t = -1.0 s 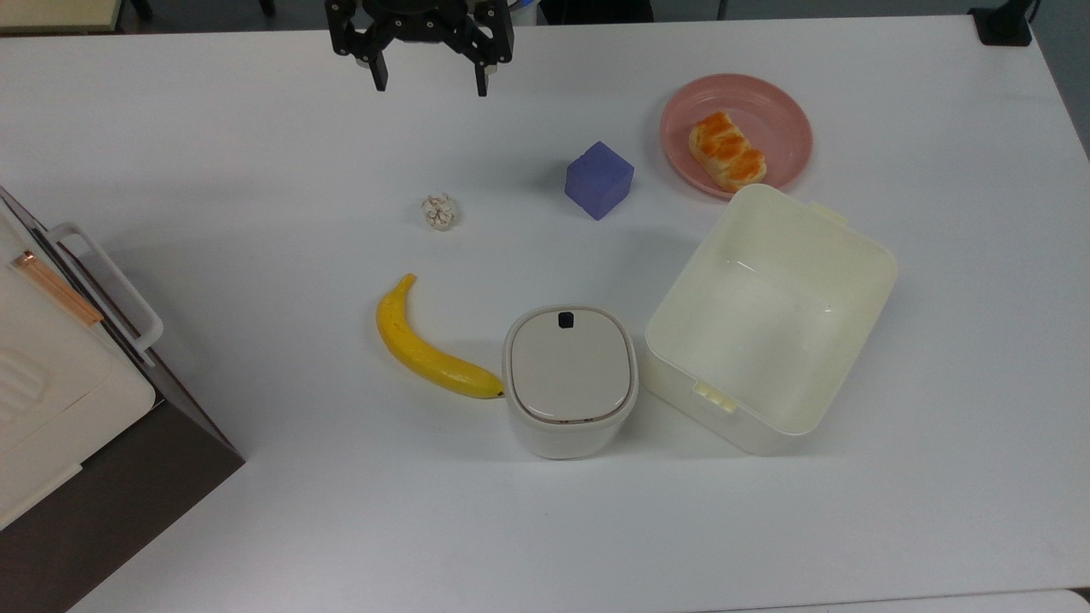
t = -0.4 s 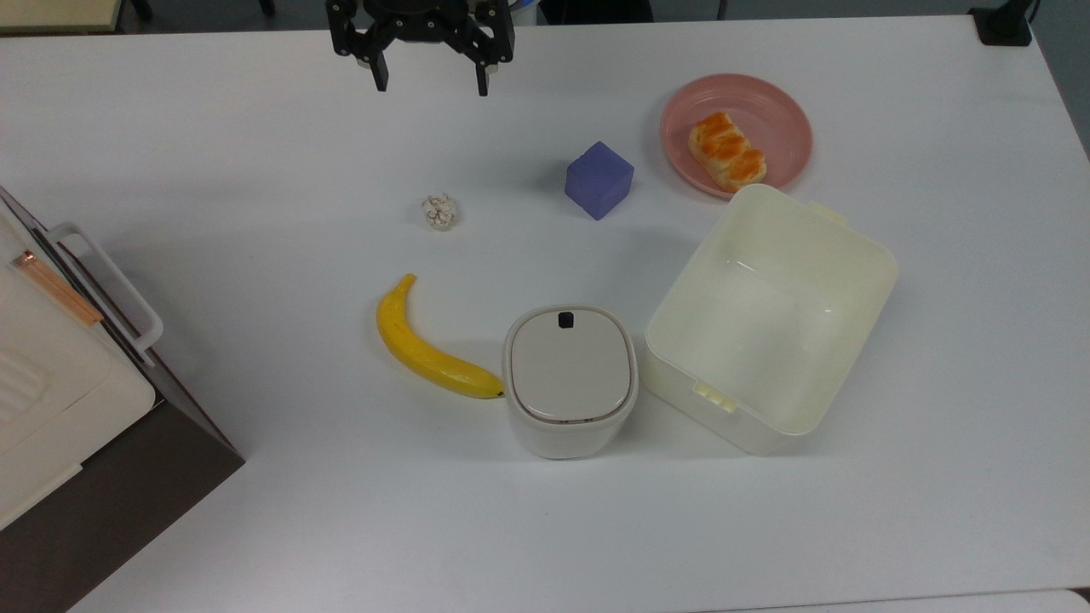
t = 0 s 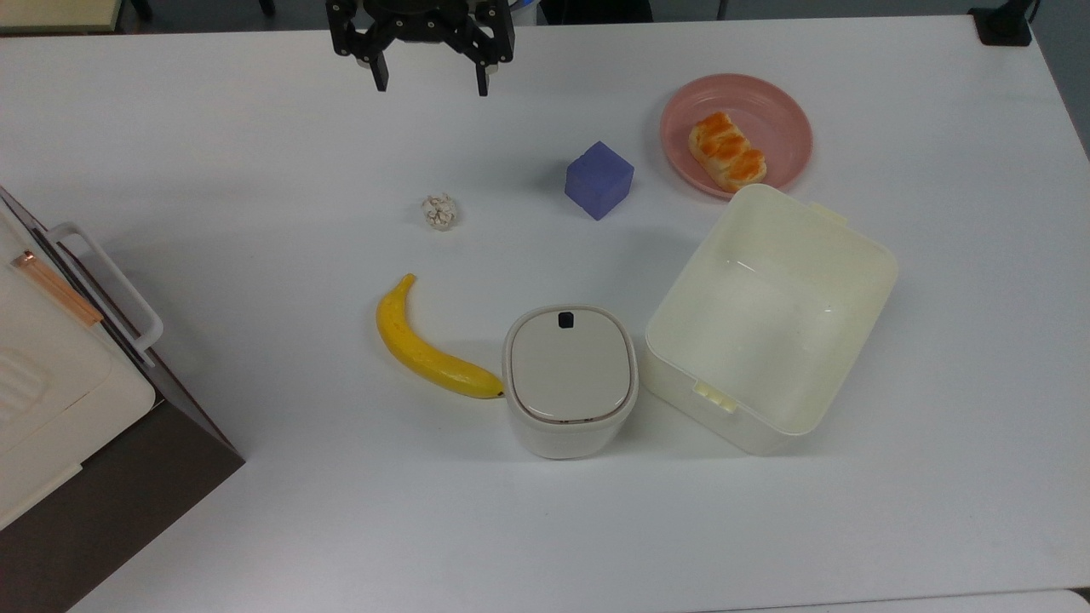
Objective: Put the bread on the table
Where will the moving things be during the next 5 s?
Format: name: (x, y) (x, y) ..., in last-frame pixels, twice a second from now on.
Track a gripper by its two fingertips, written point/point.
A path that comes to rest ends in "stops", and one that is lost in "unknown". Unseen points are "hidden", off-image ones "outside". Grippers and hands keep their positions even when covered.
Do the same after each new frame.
golden bread roll: (727, 152) (727, 152) (727, 152) (727, 152) (727, 152) (727, 152) (727, 152) (727, 152) (731, 153) (694, 145) (558, 174)
gripper: (387, 84)/(479, 89) (387, 85)/(479, 90) (393, 90)/(484, 94) (495, 101)/(584, 93) (667, 107)/(739, 83) (706, 147)/(767, 121) (694, 156)/(751, 131) (705, 152)/(752, 129) (714, 151)/(743, 137) (676, 134)/(710, 121) (523, 168)/(565, 156)

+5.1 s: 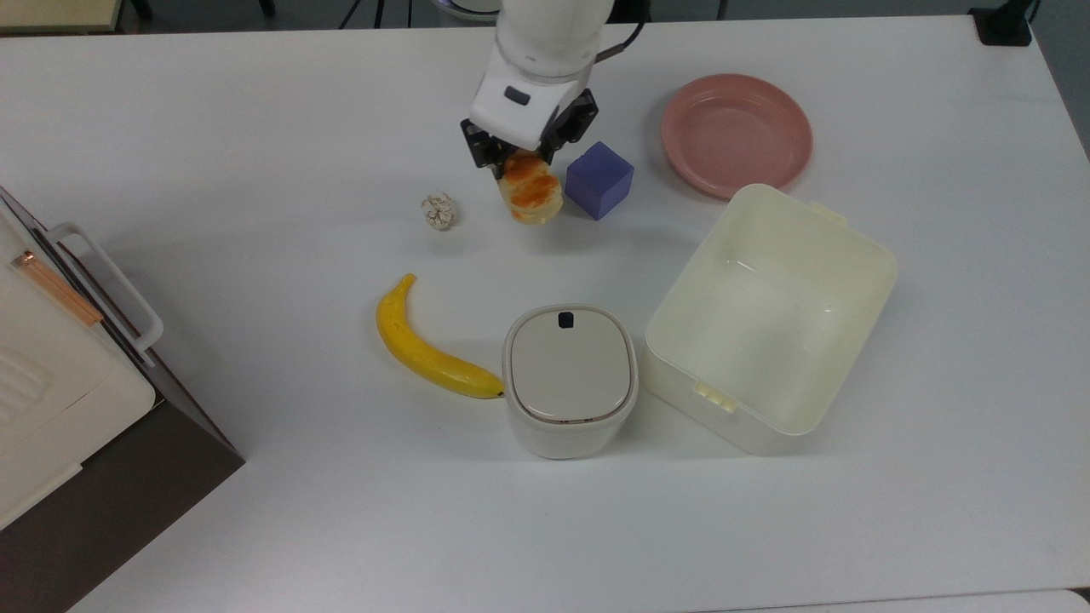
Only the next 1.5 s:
golden bread roll: (528, 180) (507, 180) stops
gripper: (498, 171)/(543, 159) (489, 177)/(557, 160) (436, 149)/(517, 139) (344, 108)/(435, 117)

